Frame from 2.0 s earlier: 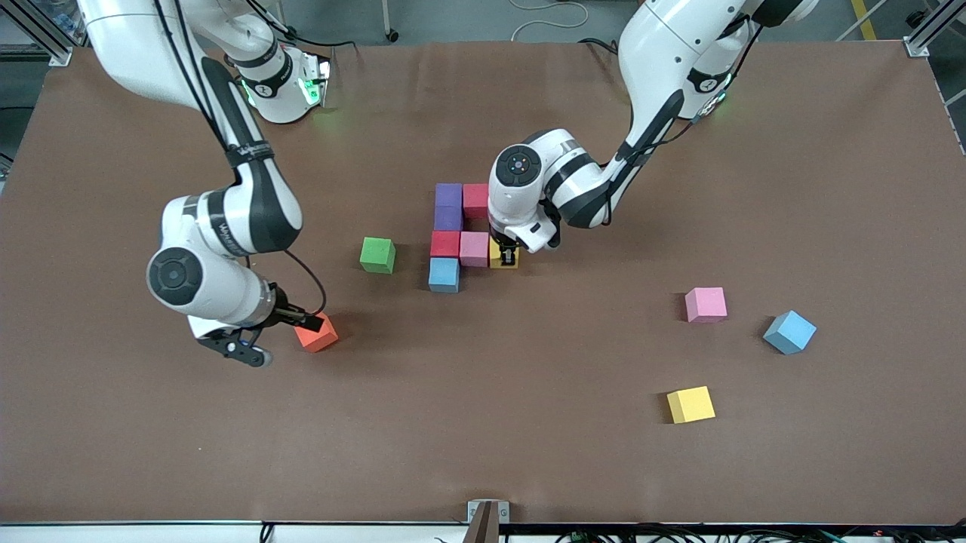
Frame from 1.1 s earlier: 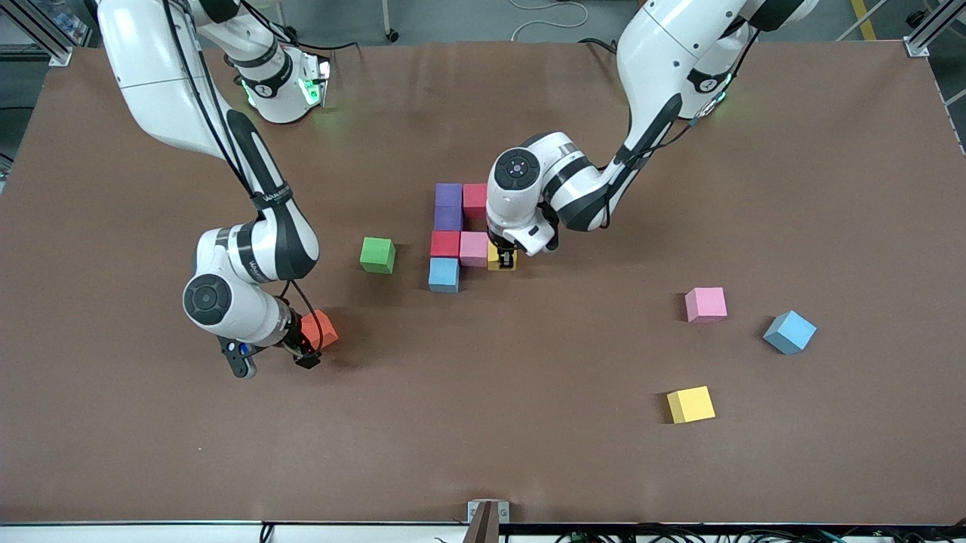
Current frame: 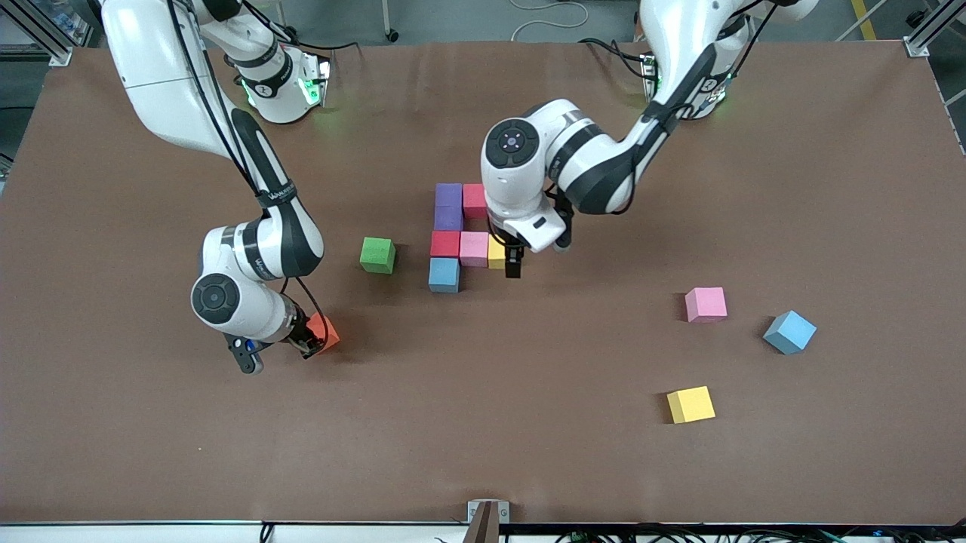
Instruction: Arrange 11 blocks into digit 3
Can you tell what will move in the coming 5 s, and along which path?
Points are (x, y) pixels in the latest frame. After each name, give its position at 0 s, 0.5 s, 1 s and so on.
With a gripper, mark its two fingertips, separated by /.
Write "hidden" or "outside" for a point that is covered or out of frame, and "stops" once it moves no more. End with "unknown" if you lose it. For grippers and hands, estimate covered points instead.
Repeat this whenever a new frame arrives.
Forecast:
orange block: (318, 332) (363, 326) (401, 323) (425, 319) (443, 314) (446, 307) (444, 303) stops
yellow block: (690, 404) (690, 404) (690, 404) (690, 404) (690, 404) (690, 404) (690, 404) (690, 404) (690, 404) (689, 403) (654, 385)
robot's left gripper: (514, 271)/(516, 231) (581, 313)/(594, 269) (683, 324)/(716, 283) (745, 321)/(797, 302) (737, 378)/(788, 372) (706, 405)/(752, 404) (694, 406)/(738, 406) (686, 409)/(728, 409) (676, 412)/(717, 412) (676, 410)/(703, 408) (661, 396)/(683, 386)
robot's right gripper: (306, 323)/(317, 343) (354, 318)/(369, 331) (387, 319)/(408, 322) (412, 317)/(434, 318) (430, 315)/(452, 314) (432, 304)/(453, 304) stops

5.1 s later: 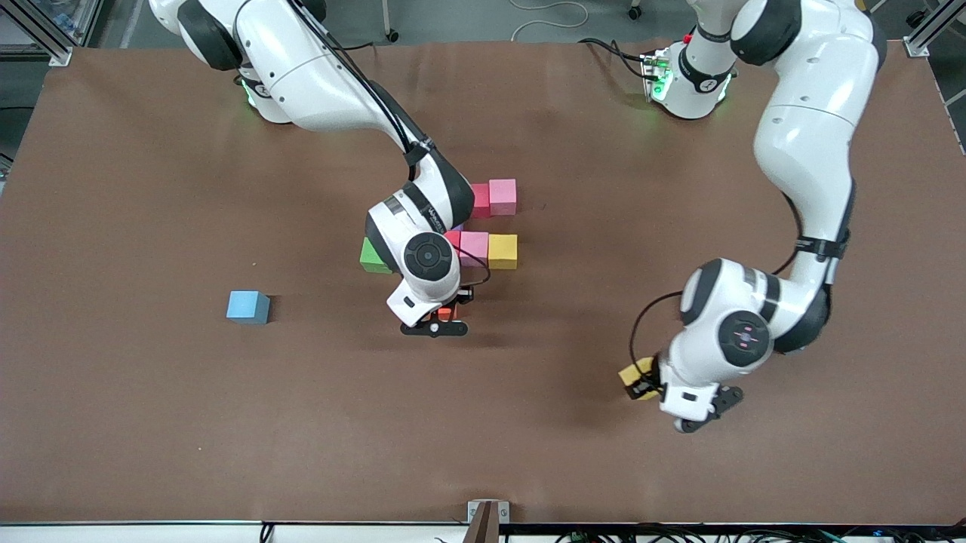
yellow block: (642, 379) (588, 356) (555, 340) (541, 327) (535, 319) (518, 311) (498, 302) (489, 296) (488, 298) (480, 303) (479, 304)
robot's left gripper: (638, 390)/(659, 377) (587, 373)/(598, 350) (557, 355)/(560, 330) (544, 340)/(546, 316) (539, 332)/(539, 307) (523, 321)/(523, 297) (498, 312)/(498, 288) (491, 306)/(491, 283) (489, 309)/(489, 286) (481, 314)/(481, 292) (481, 317)/(480, 294)
robot's right gripper: (429, 302)/(451, 302) (430, 301)/(451, 301) (431, 301)/(451, 301) (420, 299)/(460, 300) (417, 304)/(458, 304) (392, 321)/(435, 327) (297, 331)/(343, 339) (193, 306)/(245, 306) (103, 267)/(160, 264) (60, 249)/(122, 249) (36, 242)/(100, 243)

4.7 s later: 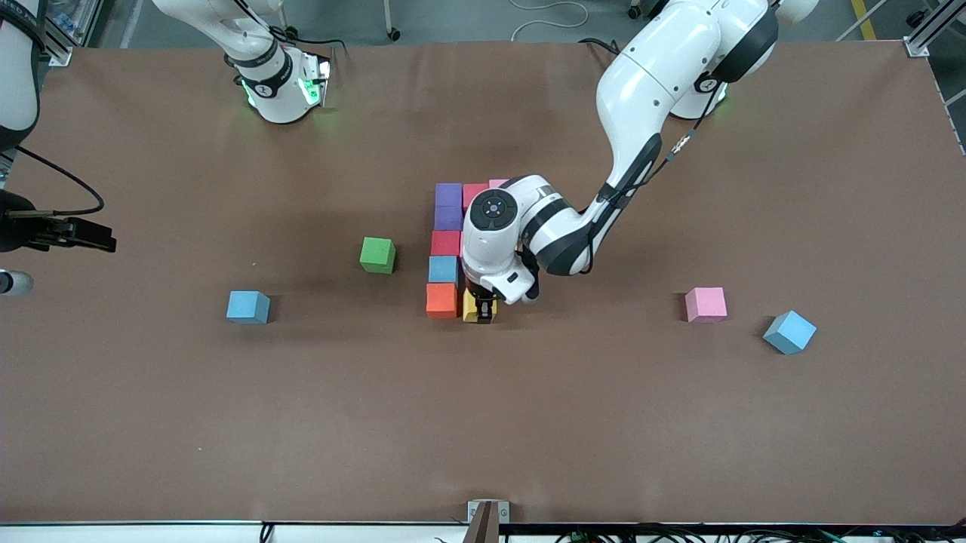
robot's right gripper: (50, 245)/(112, 246) (32, 240)/(97, 241) (47, 227)/(110, 227) (51, 231)/(112, 231) (41, 223)/(103, 223) (40, 222)/(101, 222) (47, 214)/(108, 214) (40, 188)/(102, 188) (29, 175)/(93, 174) stops

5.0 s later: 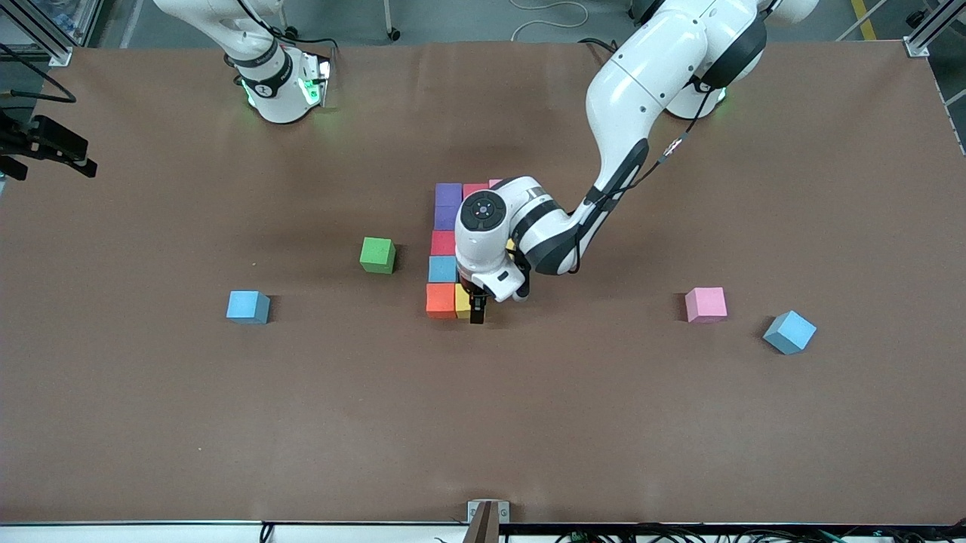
pink block: (705, 305) (705, 305) (705, 305) (705, 305) (705, 305) (705, 305) (705, 305) (703, 308) (681, 314) (607, 312) (562, 308)
robot's left gripper: (476, 317)/(477, 282) (473, 319)/(475, 282) (480, 310)/(485, 270) (579, 320)/(592, 279) (654, 319)/(677, 283) (703, 314)/(740, 292) (693, 305)/(733, 296) (692, 307)/(728, 302) (675, 321)/(698, 313) (597, 318)/(613, 303) (559, 320)/(564, 299)

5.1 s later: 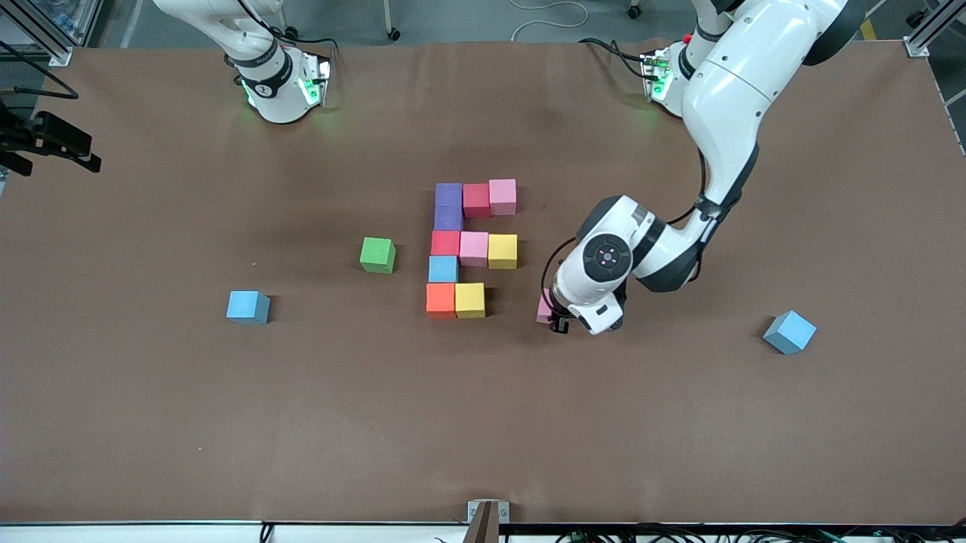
pink block: (554, 308) (523, 298) (511, 299) (506, 299) stops
robot's left gripper: (553, 320)/(556, 297) (521, 309)/(520, 287) (511, 310)/(509, 288) (506, 308)/(504, 286) (503, 311)/(502, 289) (503, 312)/(502, 290) (502, 314)/(500, 292) (501, 313)/(500, 291) (500, 312)/(499, 291) (501, 320)/(499, 282) (503, 316)/(503, 275)

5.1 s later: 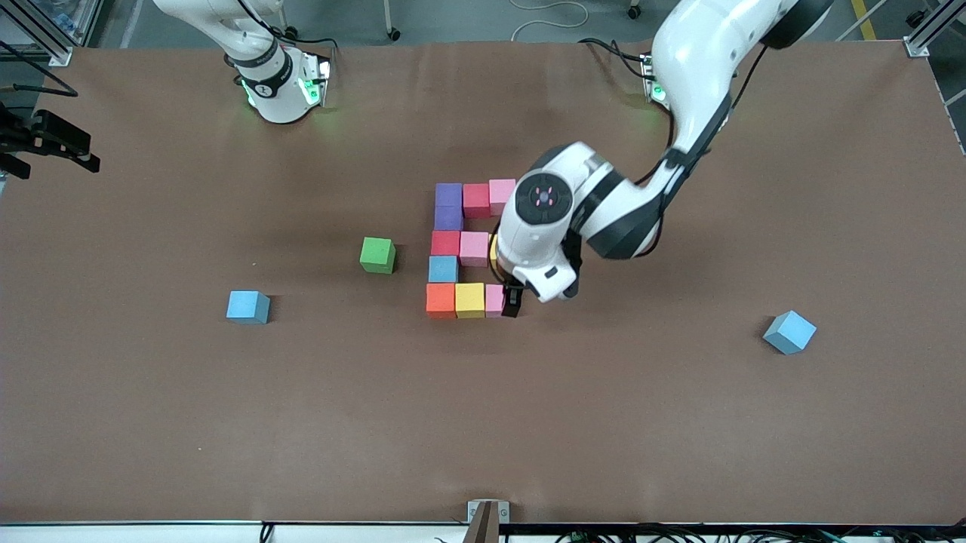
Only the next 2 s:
robot's left gripper: (507, 305)/(513, 262) (612, 282)/(640, 239) (768, 248)/(823, 219) (840, 190)/(908, 179) (812, 154)/(882, 151)

